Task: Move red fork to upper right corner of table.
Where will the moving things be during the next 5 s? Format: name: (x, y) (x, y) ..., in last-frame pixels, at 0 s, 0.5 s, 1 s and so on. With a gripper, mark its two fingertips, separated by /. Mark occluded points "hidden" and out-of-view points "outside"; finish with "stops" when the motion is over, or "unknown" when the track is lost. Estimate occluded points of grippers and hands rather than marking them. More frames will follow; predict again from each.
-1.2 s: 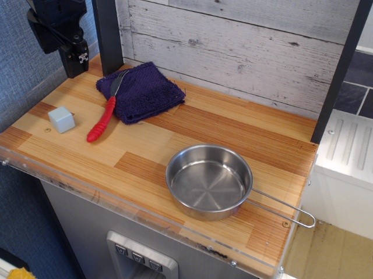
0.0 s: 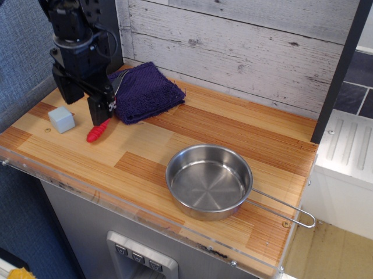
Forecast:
red-handled fork: (108, 108) (108, 108) (108, 108) (105, 106) (103, 96) (116, 82) (137, 74) (158, 81) (187, 90) (224, 105) (242, 124)
black robot gripper: (73, 101)/(101, 123) (77, 113)/(102, 133) (83, 124)/(103, 140) (83, 130)/(96, 139) (79, 123)/(91, 130) (87, 108)/(96, 114) (103, 97)/(110, 104) (122, 95)/(125, 101) (150, 95)/(150, 102) (187, 103)/(186, 109) (207, 117)/(206, 124)

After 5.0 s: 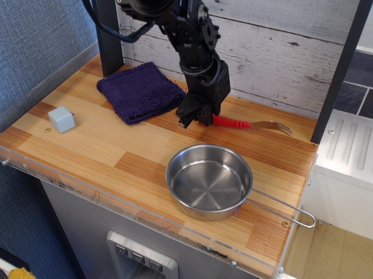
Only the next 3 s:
black robot gripper: (207, 117)/(206, 124) (211, 112)/(208, 121) (212, 106)/(203, 124) (213, 101)/(198, 127) (205, 79)/(190, 108) (195, 54)/(181, 85) (188, 38)/(176, 71)

